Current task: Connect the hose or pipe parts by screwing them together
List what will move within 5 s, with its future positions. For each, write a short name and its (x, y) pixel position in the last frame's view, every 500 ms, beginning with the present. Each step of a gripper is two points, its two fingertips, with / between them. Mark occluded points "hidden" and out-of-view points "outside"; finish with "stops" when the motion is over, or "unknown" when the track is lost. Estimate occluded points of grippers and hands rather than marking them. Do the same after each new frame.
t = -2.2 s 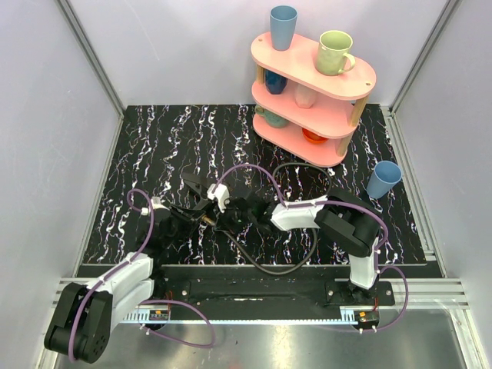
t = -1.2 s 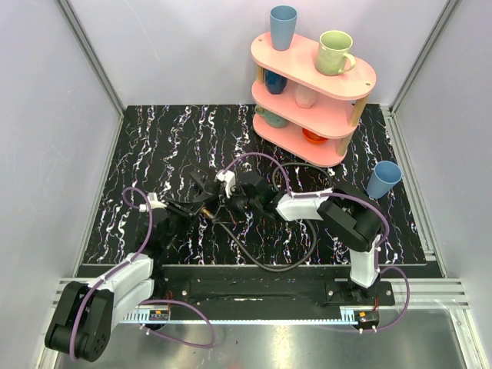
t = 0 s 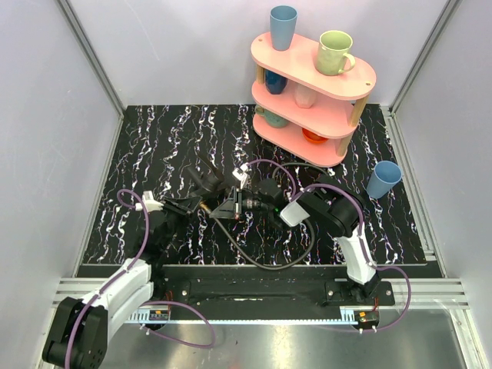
dark grey faucet fixture: (207, 183) (208, 184) (211, 186) (214, 187) (214, 187) (213, 188) (212, 190) (215, 192) (218, 194) (220, 196) (220, 197)
left gripper: (194, 199)/(191, 208) (196, 200)/(193, 209) (198, 202)/(195, 211) (200, 203)/(197, 212) (200, 203)/(197, 212) (201, 204)/(198, 213) (205, 205)/(202, 214) (210, 205)/(208, 214) (212, 207)/(210, 216) (213, 210)/(210, 219) (213, 212)/(209, 221)
right gripper: (210, 214)/(214, 218) (212, 214)/(216, 218) (219, 206)/(220, 214) (217, 212)/(221, 225) (207, 226)/(218, 239) (209, 224)/(216, 232) (216, 218)/(221, 226) (223, 211)/(217, 224) (228, 209)/(224, 225) (231, 208)/(235, 226) (232, 205)/(239, 222)

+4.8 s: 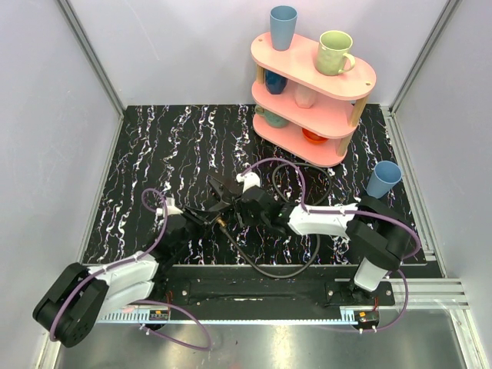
dark grey faucet fixture: (221, 197) (216, 197) (205, 196) (206, 196) (216, 197) (216, 197) (216, 197) (218, 197) (225, 201) (215, 197) (206, 197)
right gripper: (233, 208)/(241, 227) (228, 201)/(235, 217) (215, 194)/(225, 211) (216, 195)/(226, 212) (230, 203)/(239, 221) (228, 221)/(235, 236) (224, 230)/(231, 243) (225, 230)/(232, 239) (232, 232)/(238, 241) (223, 223)/(229, 230) (219, 221)/(226, 228)

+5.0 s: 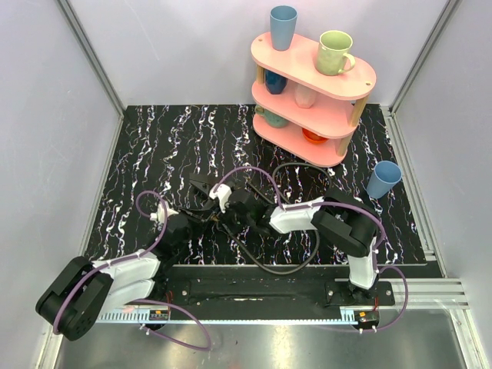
dark grey faucet fixture: (206, 197) (208, 198) (208, 198) (207, 200) (207, 200) (207, 200) (207, 200) (207, 200) (209, 199) (215, 197) (220, 195)
right gripper: (219, 221)/(226, 228) (227, 222)/(233, 229) (228, 223)/(234, 230) (224, 222)/(230, 228) (223, 209)/(229, 216) (222, 206)/(228, 213) (222, 207)/(228, 213) (225, 209)/(231, 216) (233, 219)/(239, 226) (235, 229)/(241, 236) (232, 227)/(238, 235)

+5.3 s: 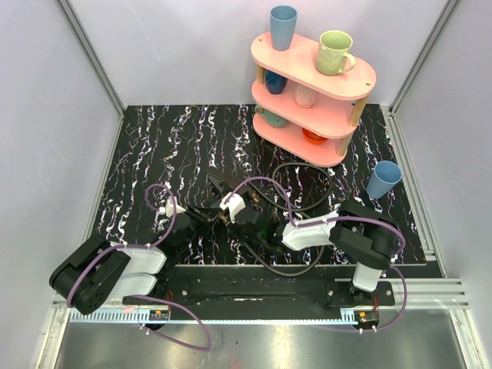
dark grey faucet fixture: (223, 194) (223, 194) (224, 194) (224, 194) (223, 194) (223, 194) (223, 194) (222, 193) (219, 190) (216, 188) (214, 189)
left gripper: (216, 208)/(214, 218) (216, 208)/(214, 217) (216, 208)/(214, 217) (215, 208)/(213, 217) (215, 208)/(212, 217) (214, 207)/(212, 216) (214, 207)/(212, 216) (214, 206)/(212, 216) (211, 205)/(209, 214) (208, 204)/(205, 213) (205, 205)/(203, 214)
right gripper: (231, 226)/(237, 234) (232, 226)/(239, 234) (234, 228)/(241, 235) (230, 225)/(236, 233) (229, 224)/(235, 232) (229, 224)/(235, 232) (229, 224)/(235, 231) (228, 222)/(234, 229) (225, 220)/(233, 226) (221, 219)/(229, 224) (219, 220)/(225, 223)

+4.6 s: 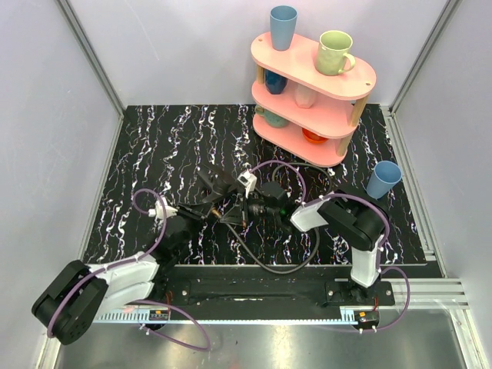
dark grey faucet fixture: (215, 188) (214, 189) (214, 190) (218, 191) (230, 194) stops
left gripper: (207, 204)/(204, 213) (205, 205)/(202, 214) (205, 205)/(203, 214) (210, 206)/(208, 215) (222, 207)/(222, 216) (227, 210)/(226, 220) stops
right gripper: (220, 219)/(227, 223) (218, 220)/(224, 223) (218, 219)/(224, 222) (221, 218)/(226, 222) (233, 216)/(239, 221) (243, 199)/(238, 211) (245, 215)/(250, 228) (243, 233)/(253, 246) (243, 231)/(250, 240) (245, 225)/(252, 232) (244, 226)/(250, 231)

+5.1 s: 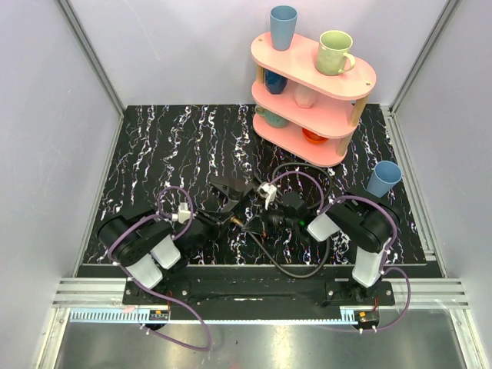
dark grey faucet fixture: (233, 196) (234, 196) (235, 195) (236, 195) (236, 194) (238, 194) (238, 194) (221, 192) (221, 193) (222, 193) (229, 194)
right gripper: (244, 226)/(250, 231) (244, 217)/(248, 225) (247, 206)/(247, 216) (251, 194)/(247, 207) (240, 233)/(253, 250) (236, 234)/(244, 244) (232, 231)/(239, 239) (234, 217)/(241, 224) (234, 217)/(232, 226) (232, 216)/(228, 225) (238, 202)/(243, 215)

